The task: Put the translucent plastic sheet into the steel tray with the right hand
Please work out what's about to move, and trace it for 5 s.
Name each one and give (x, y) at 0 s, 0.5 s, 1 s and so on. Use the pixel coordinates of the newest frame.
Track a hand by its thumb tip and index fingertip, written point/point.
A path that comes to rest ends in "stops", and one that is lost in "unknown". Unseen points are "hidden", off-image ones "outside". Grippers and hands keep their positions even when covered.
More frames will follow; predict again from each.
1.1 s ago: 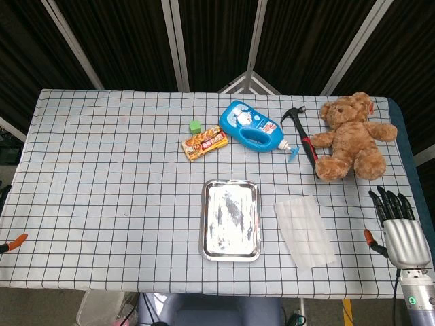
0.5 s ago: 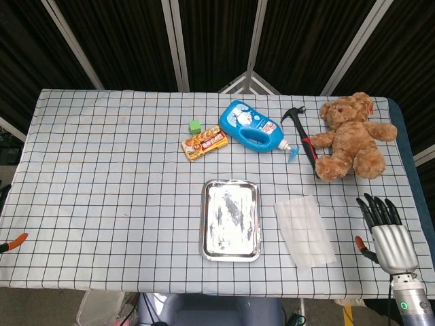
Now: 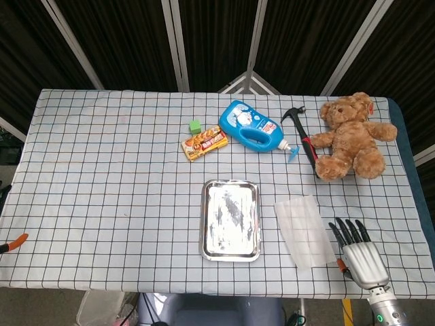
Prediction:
translucent plastic sheet: (305, 232) (305, 232) (305, 232) (304, 231) (301, 231) (298, 229) (294, 226) (287, 221) (266, 218) (239, 223) (239, 224)
right robot hand: (338, 259)/(330, 223) (338, 264)/(328, 229) (341, 262)/(332, 228) (338, 261)/(328, 225) (329, 263)/(318, 226) (323, 262)/(312, 230) (312, 259)/(308, 246) (303, 250)/(304, 246) (286, 241)/(288, 237) (261, 243)/(263, 239) (262, 249)/(264, 246)

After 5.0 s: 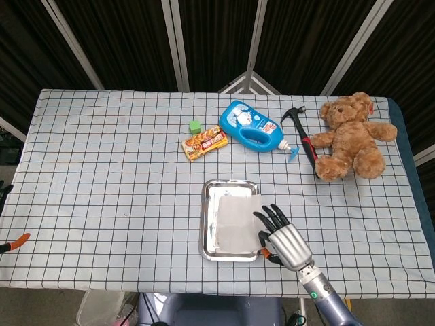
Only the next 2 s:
translucent plastic sheet: (239, 224) (232, 225) (231, 220) stops
right robot hand: (262, 249)/(264, 246) (254, 249)/(256, 246) (252, 245)/(253, 242) (248, 242)/(245, 231) (246, 240)/(235, 219)

